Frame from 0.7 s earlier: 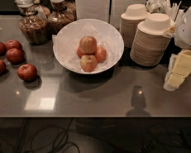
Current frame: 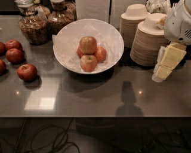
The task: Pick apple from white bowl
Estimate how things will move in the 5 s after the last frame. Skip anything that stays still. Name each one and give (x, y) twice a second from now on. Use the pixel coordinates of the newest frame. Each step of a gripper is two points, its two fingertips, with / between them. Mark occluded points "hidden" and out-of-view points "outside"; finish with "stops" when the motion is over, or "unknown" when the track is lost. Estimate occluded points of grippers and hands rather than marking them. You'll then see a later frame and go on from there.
robot gripper with yellow fingers: (157, 79)/(156, 25) (150, 74)/(148, 22) (130, 69)/(131, 21) (107, 63)/(110, 21) (96, 59)/(101, 21) (89, 60)/(95, 23) (85, 60)/(91, 26) (83, 60)/(90, 29) (83, 59)/(88, 33) (82, 54)/(85, 39) (83, 53)/(86, 39)

